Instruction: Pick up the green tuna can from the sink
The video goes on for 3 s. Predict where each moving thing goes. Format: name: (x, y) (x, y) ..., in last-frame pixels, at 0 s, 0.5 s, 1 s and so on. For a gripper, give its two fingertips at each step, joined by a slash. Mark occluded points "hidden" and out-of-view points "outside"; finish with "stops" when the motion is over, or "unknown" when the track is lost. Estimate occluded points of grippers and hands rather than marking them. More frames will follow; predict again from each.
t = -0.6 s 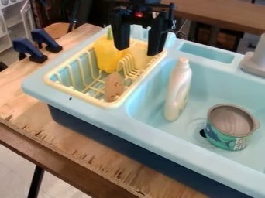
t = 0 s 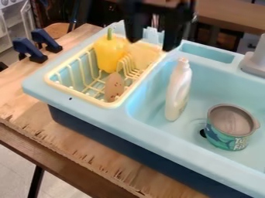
black robot gripper: (133, 42)/(168, 50) (153, 63)/(190, 74) (173, 84)/(211, 98) (193, 105)/(233, 122) (197, 116)/(236, 134) (197, 125)/(235, 144) (197, 133)/(234, 154)

